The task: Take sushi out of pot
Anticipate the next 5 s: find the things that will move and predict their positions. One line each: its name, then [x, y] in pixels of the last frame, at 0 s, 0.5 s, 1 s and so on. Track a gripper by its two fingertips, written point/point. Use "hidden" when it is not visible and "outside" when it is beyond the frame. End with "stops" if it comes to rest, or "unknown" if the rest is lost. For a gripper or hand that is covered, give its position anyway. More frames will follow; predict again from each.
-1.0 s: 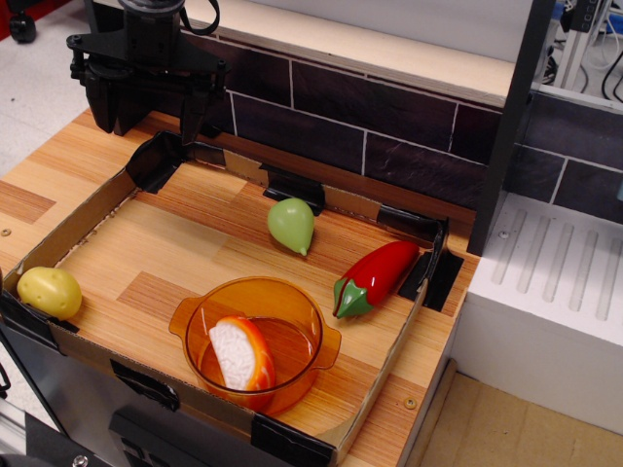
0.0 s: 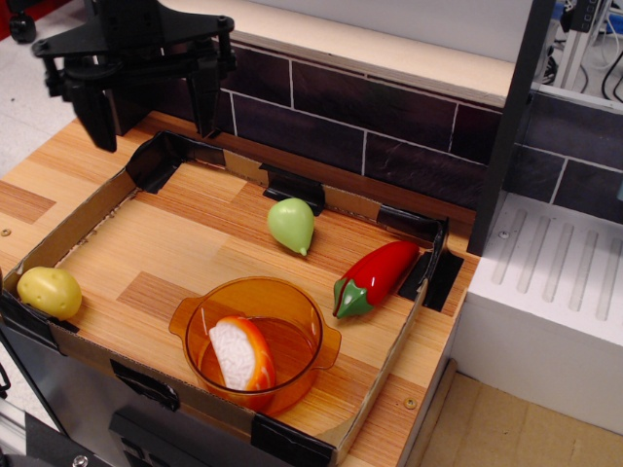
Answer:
orange and white salmon sushi: [243, 361] [243, 361] [243, 361] [243, 361] [243, 361] [250, 359] [256, 357] [238, 252] [202, 208] [196, 230] [196, 237]
black robot gripper: [109, 150]/[206, 135] [134, 241]/[235, 215] [176, 325]/[274, 294] [198, 346]/[291, 317] [205, 364]/[296, 337] [215, 368]/[292, 345] [224, 373]/[288, 353] [202, 265]/[270, 241] [172, 224]/[229, 207] [169, 241]/[225, 225] [165, 247]/[236, 229]

